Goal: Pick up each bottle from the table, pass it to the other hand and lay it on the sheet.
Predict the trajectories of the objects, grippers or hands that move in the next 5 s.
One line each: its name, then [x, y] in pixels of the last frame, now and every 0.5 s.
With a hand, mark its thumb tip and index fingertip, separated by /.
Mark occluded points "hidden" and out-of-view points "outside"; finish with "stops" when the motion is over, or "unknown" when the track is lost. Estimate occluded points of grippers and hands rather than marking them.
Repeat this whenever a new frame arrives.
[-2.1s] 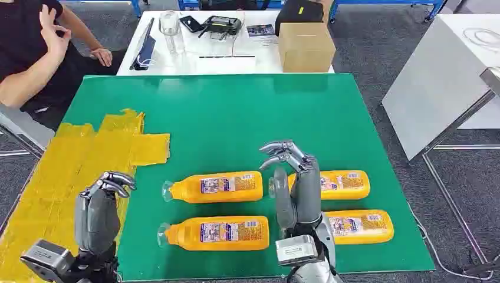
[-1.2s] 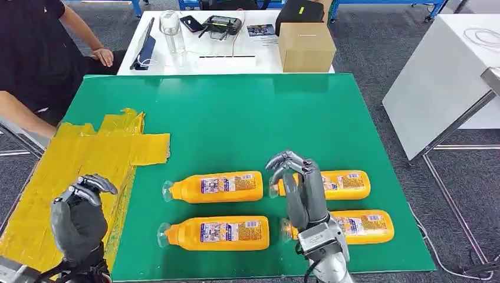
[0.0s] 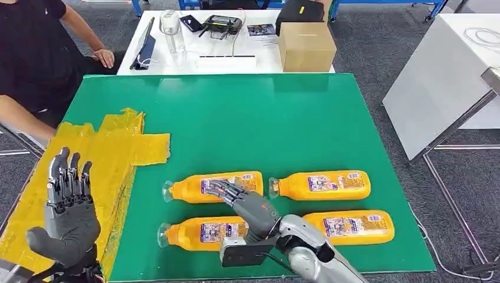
orange juice bottle: [216, 234] [216, 234] [215, 231] [211, 228] [204, 222] [201, 216] [201, 207] [205, 195] [207, 172] [159, 171] [135, 186]
left robot hand: [30, 234]/[66, 149] [26, 235]/[63, 150] [25, 238]/[62, 153] [24, 238]/[62, 155] [18, 235]/[51, 155] [7, 234]/[23, 160] [0, 228]/[5, 164] [0, 215]/[2, 164] [103, 200]/[103, 158] [145, 212]/[131, 168] [148, 213]/[130, 172]
right robot hand: [227, 238]/[205, 190] [230, 256]/[206, 215] [233, 256]/[206, 217] [232, 253]/[204, 217] [225, 241]/[198, 210] [219, 235]/[198, 202] [214, 233]/[204, 194] [211, 238]/[216, 186] [209, 217]/[222, 164] [175, 216]/[173, 160] [158, 226]/[149, 174]

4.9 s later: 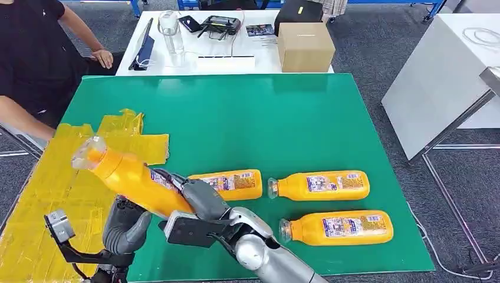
orange juice bottle: [137, 182] [127, 203] [127, 206] [125, 207] [125, 207] [119, 203] [95, 193] [95, 198] [100, 221] [104, 238] [106, 231]
left robot hand: [148, 213]/[129, 174] [145, 212]/[133, 168] [145, 213]/[130, 170] [142, 213]/[127, 180] [142, 213]/[129, 181] [140, 211]/[122, 174] [124, 201]/[99, 165] [119, 214]/[112, 172] [118, 239]/[123, 198] [117, 257]/[131, 217] [118, 250]/[132, 207]
right robot hand: [160, 224]/[151, 170] [152, 235]/[142, 191] [150, 236]/[141, 193] [148, 237]/[138, 191] [147, 238]/[139, 192] [159, 238]/[157, 183] [184, 208]/[178, 160] [192, 199]/[180, 153] [190, 191]/[178, 147] [188, 185]/[176, 142] [186, 186]/[174, 144]

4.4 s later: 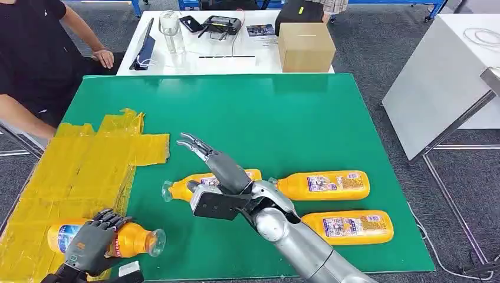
orange juice bottle: [104, 239] [105, 232] [107, 225] [108, 220] [106, 222] [107, 217] [106, 216] [98, 213] [53, 206] hidden [53, 44]
left robot hand: [117, 258]/[131, 219] [118, 251]/[132, 209] [118, 245]/[132, 200] [119, 240]/[132, 193] [114, 244]/[127, 196] [122, 220]/[104, 174] [104, 200]/[78, 148] [93, 192]/[74, 137] [102, 191]/[79, 136] [110, 191]/[77, 137] [109, 192]/[76, 138]
right robot hand: [188, 184]/[177, 141] [186, 186]/[174, 143] [185, 187]/[172, 145] [184, 188]/[170, 146] [184, 189]/[170, 149] [184, 193]/[170, 151] [181, 196]/[175, 154] [180, 197]/[180, 158] [183, 197]/[187, 161] [191, 199]/[196, 164] [200, 202]/[205, 170]
human hand on the left: outside outside outside outside outside [66, 113]/[67, 127] [56, 158]/[49, 192] [54, 183]/[46, 222] outside outside [80, 63]/[95, 75]

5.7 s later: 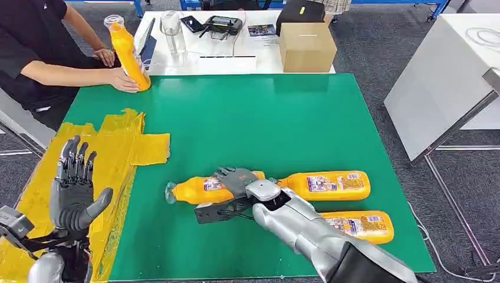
orange juice bottle: [217, 188] [204, 177] [191, 166] [180, 161] [169, 158] [137, 177] [127, 186] [124, 191] [121, 195] [129, 194] [125, 190]
left robot hand: [110, 189]/[78, 136] [105, 189]/[72, 140] [99, 189]/[66, 145] [103, 192]/[76, 147] [112, 195]/[95, 150] [128, 200]/[112, 151] [132, 201]/[116, 156] [132, 200]/[116, 162] [133, 200]/[117, 168] [145, 201]/[129, 167] [150, 200]/[133, 166]
right robot hand: [206, 205]/[214, 174] [202, 198]/[207, 164] [198, 190]/[200, 154] [192, 188]/[192, 148] [183, 190]/[184, 145] [160, 204]/[153, 162] [151, 212]/[142, 170] [146, 216]/[137, 174] [141, 221]/[133, 177] [147, 218]/[145, 169] [170, 190]/[171, 140]

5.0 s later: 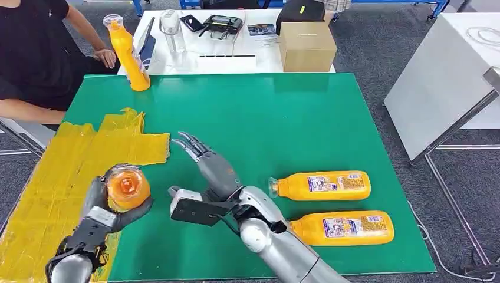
orange juice bottle: [125, 190] [130, 206] [127, 206] [110, 204] [109, 203] [111, 208] [113, 213] [114, 211] [115, 210] [111, 207] [90, 200]
left robot hand: [150, 200]/[133, 166] [148, 227]/[159, 192] [145, 228]/[158, 196] [129, 224]/[144, 193] [129, 224]/[145, 179] [133, 228]/[147, 184] [137, 233]/[149, 188] [125, 218]/[128, 170] [114, 203]/[106, 152] [97, 196]/[86, 140] [57, 215]/[68, 149]
right robot hand: [170, 190]/[171, 140] [187, 177]/[182, 130] [188, 176]/[182, 129] [187, 177]/[180, 130] [187, 177]/[180, 131] [187, 178]/[179, 131] [186, 179]/[179, 132] [185, 182]/[179, 135] [184, 186]/[179, 138] [196, 195]/[190, 147] [258, 225]/[248, 181]
human hand on the left: outside outside outside outside outside outside outside outside outside [60, 83]/[65, 94] [50, 121]/[45, 143]

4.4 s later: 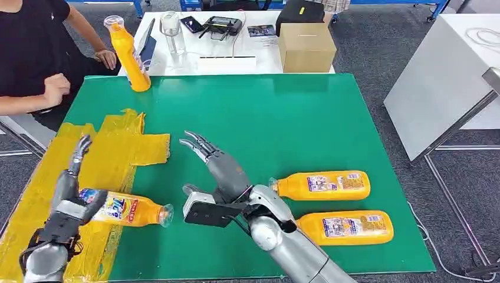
orange juice bottle: [116, 209] [94, 201] [73, 194] [22, 172] [9, 98] [78, 64] [105, 58] [107, 58] [107, 58] [101, 63] [101, 63]
orange juice bottle: [339, 228] [339, 228] [339, 228] [339, 228] [339, 228] [339, 228] [339, 226] [354, 240] [358, 246] [334, 231] [289, 241]
left robot hand: [105, 192]/[89, 138] [65, 211]/[71, 147] [25, 231]/[54, 157] [9, 235]/[47, 158] [19, 218]/[59, 144] [25, 210]/[66, 138] [31, 205]/[72, 135] [36, 197]/[79, 129] [41, 191]/[85, 126] [43, 197]/[87, 131] [40, 212]/[85, 141]
right robot hand: [184, 188]/[179, 141] [245, 219]/[236, 174] [307, 250]/[293, 207] [350, 268]/[337, 224] [359, 262]/[353, 214] [357, 252]/[354, 209] [356, 250]/[353, 210] [372, 265]/[364, 227] [374, 271]/[368, 235] [351, 257]/[351, 223] [316, 270]/[305, 232]
human hand on the left: [63, 76]/[69, 84] [52, 113]/[49, 133] [42, 151]/[30, 181] outside [11, 94]/[35, 99] [81, 78]/[100, 94] [106, 76]/[119, 93] [82, 90]/[88, 99] outside outside outside

